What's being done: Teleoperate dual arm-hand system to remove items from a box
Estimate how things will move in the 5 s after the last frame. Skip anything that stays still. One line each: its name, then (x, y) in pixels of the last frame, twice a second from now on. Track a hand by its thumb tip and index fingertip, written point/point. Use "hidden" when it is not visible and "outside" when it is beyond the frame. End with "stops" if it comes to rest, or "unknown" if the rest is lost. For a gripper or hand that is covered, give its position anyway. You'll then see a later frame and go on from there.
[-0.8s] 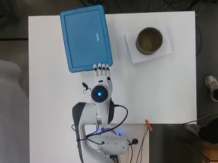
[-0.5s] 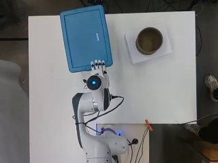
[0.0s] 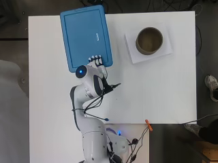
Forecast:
blue plastic lid: (87, 39) (87, 39) (77, 36) (67, 33) (55, 67) (50, 105) (68, 119) stops
white five-fingered robot hand: (87, 71)/(90, 58) (85, 70)/(84, 60) (76, 61)/(72, 52) (67, 51)/(60, 45) (56, 82)/(48, 79) (47, 116)/(38, 112) (50, 118)/(43, 95) (68, 84)/(65, 66) (85, 50)/(87, 36) (82, 49)/(83, 39) (76, 54)/(76, 35)

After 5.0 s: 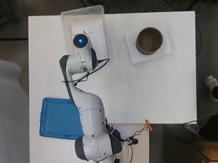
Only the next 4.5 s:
red and white snack packet: hidden hidden hidden (97, 45) (98, 46) hidden hidden (85, 38) (111, 38) (136, 37)
white five-fingered robot hand: (76, 54)/(76, 35) (76, 51)/(79, 32) (76, 51)/(82, 32) (84, 53)/(84, 37) (100, 49)/(108, 34) (97, 47)/(103, 37) (88, 43)/(91, 37) (80, 37)/(79, 32) (101, 37)/(107, 28) (122, 37)/(135, 24)

